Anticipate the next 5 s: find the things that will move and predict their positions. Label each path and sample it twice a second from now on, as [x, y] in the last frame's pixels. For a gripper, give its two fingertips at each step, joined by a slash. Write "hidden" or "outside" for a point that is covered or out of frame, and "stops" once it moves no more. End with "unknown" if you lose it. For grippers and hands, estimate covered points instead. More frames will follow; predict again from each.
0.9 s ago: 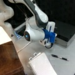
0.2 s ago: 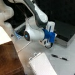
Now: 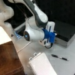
black jewelry box lid with grey lining: [62, 29] [62, 29] [62, 28] [63, 26] [64, 24] [64, 22] [65, 20] [66, 19] [67, 17] [68, 16] [68, 16]
robot gripper: [56, 32]/[57, 34] [56, 33]/[57, 34] [57, 33]/[57, 34] [58, 29]/[58, 30] [60, 23]/[60, 24] [61, 19]/[61, 20] [62, 15]/[62, 16] [64, 13]/[64, 14] [66, 10]/[66, 11] [68, 8]/[68, 9] [68, 8]/[68, 9]

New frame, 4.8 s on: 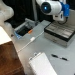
black jewelry box lid with grey lining: [68, 16] [69, 15] [69, 15] stops
robot gripper: [68, 8]/[68, 9] [69, 7]/[69, 8] [69, 7]/[69, 7] [68, 7]/[68, 8] [68, 7]/[67, 8] [66, 9]/[66, 10] [62, 10]/[62, 11] [57, 13]/[57, 14] [53, 19]/[52, 19] [49, 21]/[49, 22] [47, 23]/[46, 24]

